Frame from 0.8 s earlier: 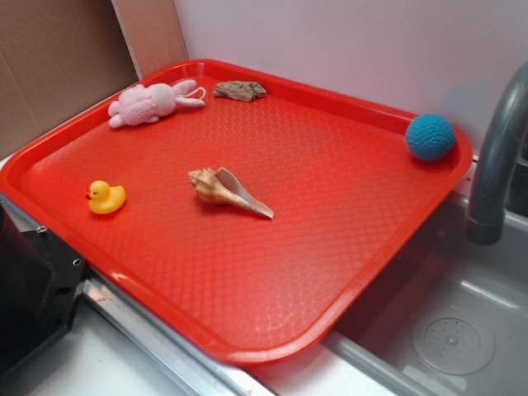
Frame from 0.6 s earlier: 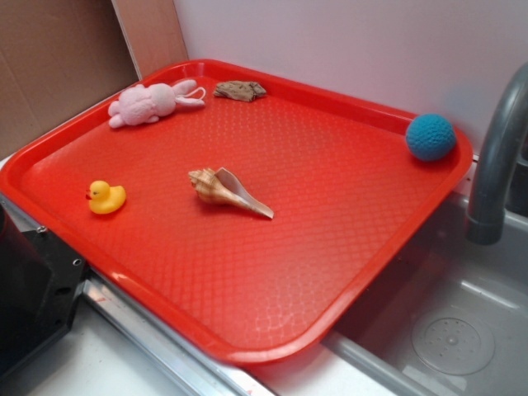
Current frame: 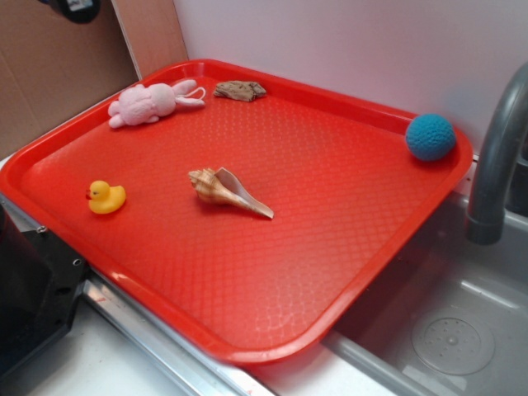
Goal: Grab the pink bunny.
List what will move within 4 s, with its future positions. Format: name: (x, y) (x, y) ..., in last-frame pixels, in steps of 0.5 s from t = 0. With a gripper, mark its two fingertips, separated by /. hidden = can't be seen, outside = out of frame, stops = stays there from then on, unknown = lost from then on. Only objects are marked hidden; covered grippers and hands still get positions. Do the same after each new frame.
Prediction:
pink plush bunny: (152, 104) (152, 104) (152, 104) (152, 104) (152, 104) (150, 105) (145, 112) (141, 79) (122, 23)
robot's right gripper: (57, 2)/(86, 17) (60, 6)/(92, 18) (102, 3)/(114, 30) (153, 49)/(161, 74) (151, 67)/(168, 92) (144, 101)/(157, 125) (138, 121)/(148, 141) (141, 78)/(150, 102) (129, 30)/(144, 47)

